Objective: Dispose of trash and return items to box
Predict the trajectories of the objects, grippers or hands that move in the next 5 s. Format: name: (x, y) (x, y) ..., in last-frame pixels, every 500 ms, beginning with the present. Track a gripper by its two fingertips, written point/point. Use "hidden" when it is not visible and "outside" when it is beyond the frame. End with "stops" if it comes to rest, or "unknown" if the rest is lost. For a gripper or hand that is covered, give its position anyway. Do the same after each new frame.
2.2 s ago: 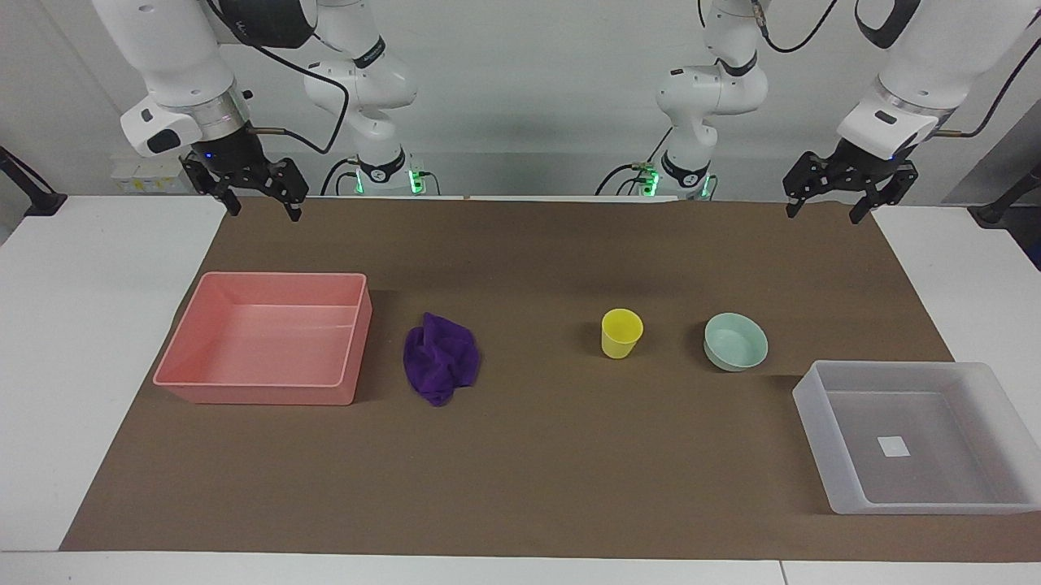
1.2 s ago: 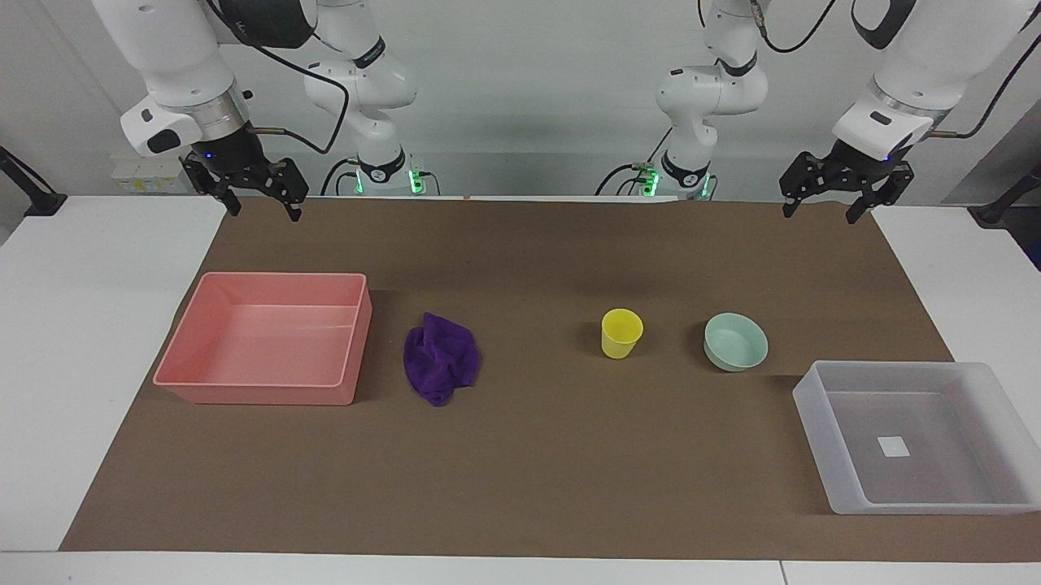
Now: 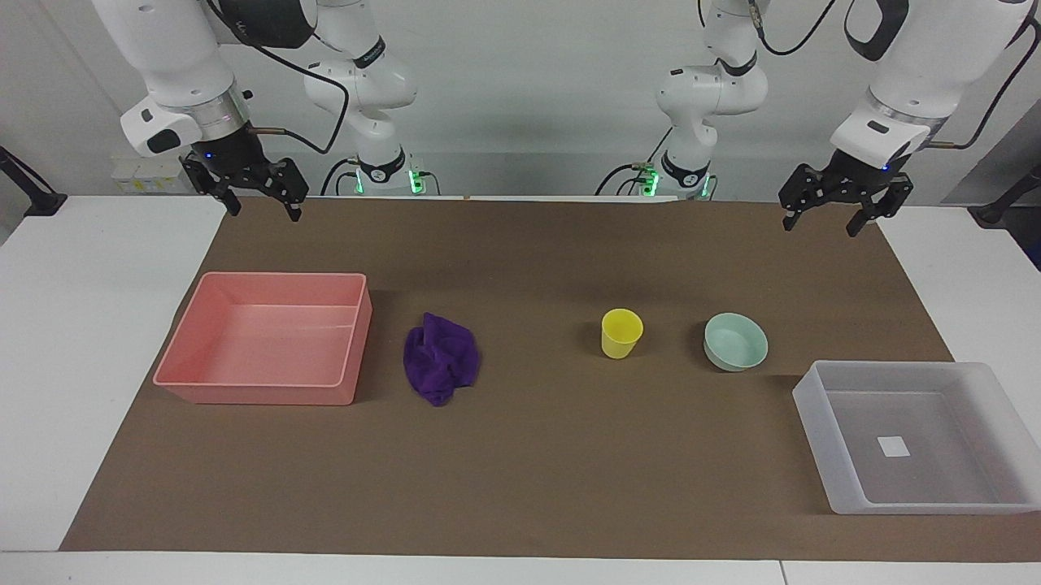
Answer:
purple cloth: (441, 357) (441, 357) (441, 357) (441, 357) (441, 357) (441, 358) (441, 360) (439, 359) (436, 356) (395, 309) (321, 295)
mint green bowl: (735, 341) (735, 341) (735, 341) (735, 341) (734, 341) (738, 343) (774, 354) (847, 377) (921, 407) (943, 417) (924, 427)
robot's left gripper: (791, 227)/(850, 231) (772, 272)/(826, 276) (747, 305)/(795, 308) (752, 331)/(798, 332) (742, 343)/(780, 344) (754, 347)/(757, 347) (796, 351)/(797, 351) (895, 376)/(896, 376) (951, 402)/(952, 401) (969, 408)/(970, 408) (950, 422)/(951, 422)
robot's right gripper: (238, 211)/(295, 217) (238, 211)/(295, 217) (248, 224)/(305, 228) (299, 270)/(355, 269) (350, 328)/(403, 323) (398, 356)/(446, 347) (416, 367)/(457, 358) (435, 367)/(439, 366) (430, 346)/(432, 346) (391, 293)/(393, 293) (299, 279)/(301, 279)

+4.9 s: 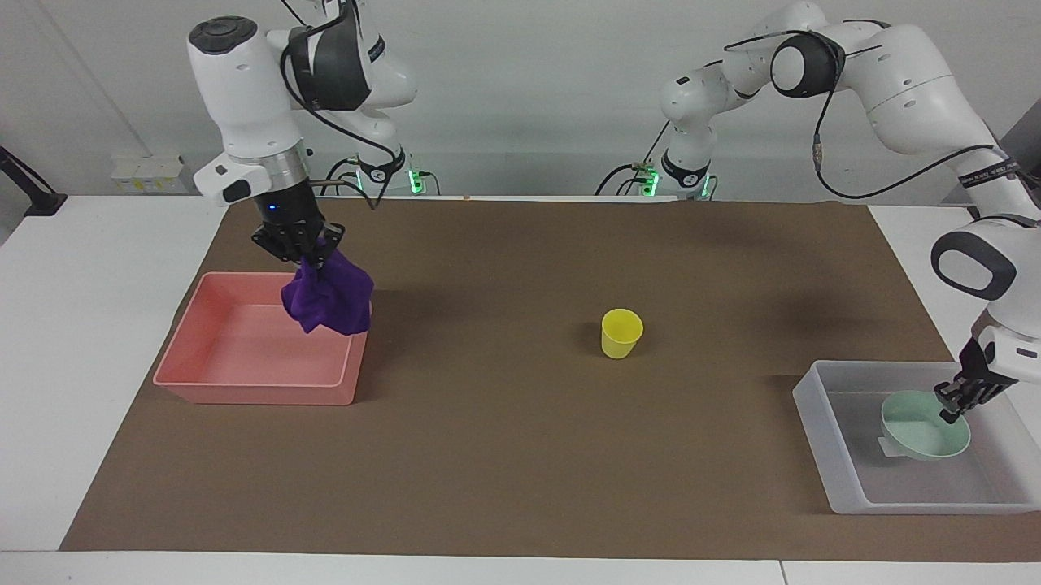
purple cloth: (329, 294) (268, 310) (286, 335) (294, 339) stops
yellow cup: (621, 333) (621, 333) (621, 333) (621, 333) (621, 333) (621, 333) (621, 333) (621, 333) (621, 333) (627, 335) (680, 346)
mint green bowl: (924, 426) (919, 435) (906, 441) stops
robot's left gripper: (951, 420)/(952, 420) (948, 430)/(948, 429) (933, 435)/(944, 432) (923, 436)/(961, 427) (921, 437)/(968, 429) (884, 401)/(937, 400) (729, 375)/(780, 379) (620, 337)/(665, 341) (619, 334)/(663, 338) (633, 345)/(640, 346) (686, 351)/(687, 351)
robot's right gripper: (310, 279)/(312, 279) (252, 299)/(254, 299) (275, 326)/(277, 326) (277, 332)/(295, 332) (251, 325)/(299, 327) (279, 302)/(327, 308) (261, 257)/(314, 264) (225, 216)/(282, 222) (208, 200)/(268, 204) (219, 203)/(278, 205) (224, 203)/(282, 206)

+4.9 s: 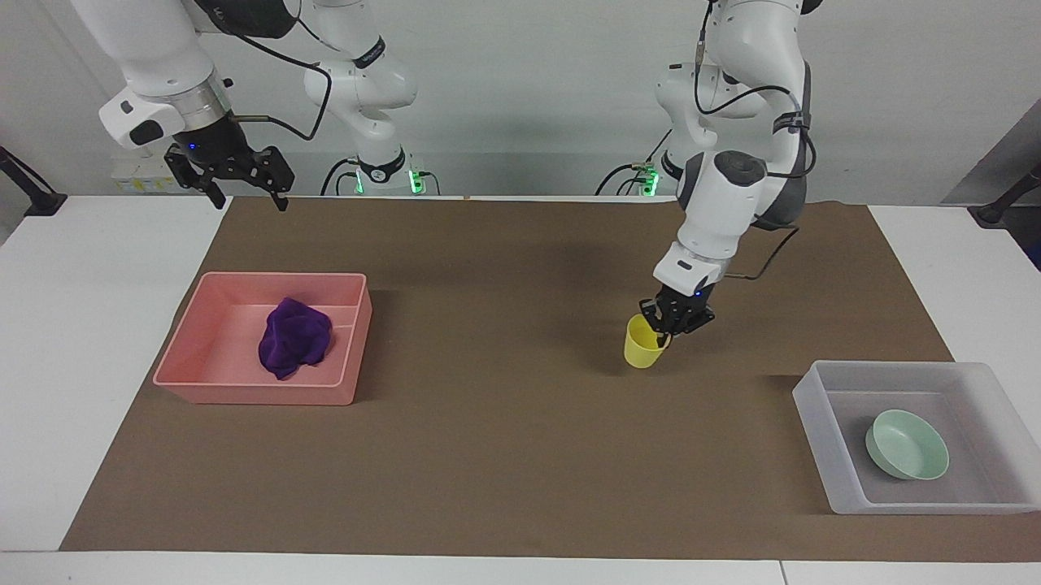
yellow cup: (646, 341) (785, 362) (894, 371) (932, 398) (917, 417) (913, 426) stops
robot's left gripper: (661, 347)/(663, 347) (803, 365)/(804, 365) (919, 371)/(920, 371) (952, 400)/(954, 400) (936, 420)/(937, 419) (929, 428)/(931, 428) (916, 428)/(936, 425) (898, 397)/(952, 397) (809, 324)/(865, 330) (783, 268)/(841, 274) (801, 250)/(861, 256)

